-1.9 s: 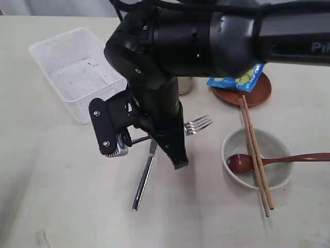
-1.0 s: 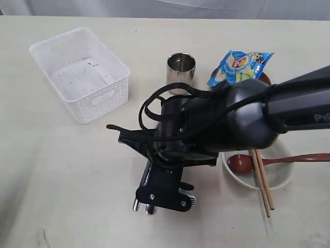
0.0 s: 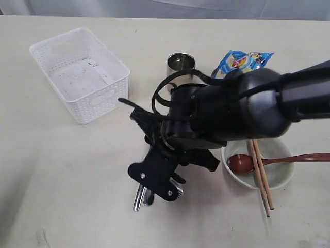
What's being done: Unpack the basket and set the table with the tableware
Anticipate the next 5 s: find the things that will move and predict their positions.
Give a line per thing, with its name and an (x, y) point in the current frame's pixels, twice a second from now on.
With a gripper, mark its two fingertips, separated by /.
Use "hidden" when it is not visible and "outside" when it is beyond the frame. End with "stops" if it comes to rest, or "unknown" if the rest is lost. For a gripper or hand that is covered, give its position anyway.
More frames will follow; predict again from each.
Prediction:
silver fork: (159, 158) (159, 158) (159, 158) (159, 158) (159, 158) (169, 159) (182, 170) (175, 164) stops
robot's right gripper: (177, 150)/(158, 137) (142, 146)/(161, 141) (159, 143)/(180, 147) (152, 139)/(169, 138) (153, 153)/(169, 153) (165, 155)/(168, 155) (186, 167)/(189, 166) (173, 158)/(176, 158) (163, 159)/(183, 158) (133, 144)/(163, 142) (130, 175)/(157, 171)

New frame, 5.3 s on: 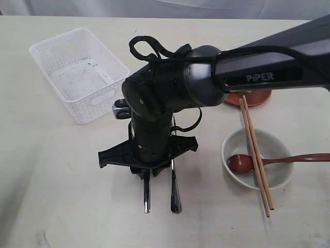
silver table knife: (146, 164) (147, 166) (152, 165) (157, 164) stops
robot's right gripper: (139, 177)/(154, 175) (144, 176)/(151, 175) (156, 173)/(163, 172) (152, 171)/(167, 171) (163, 130)/(166, 130) outside outside outside outside outside outside

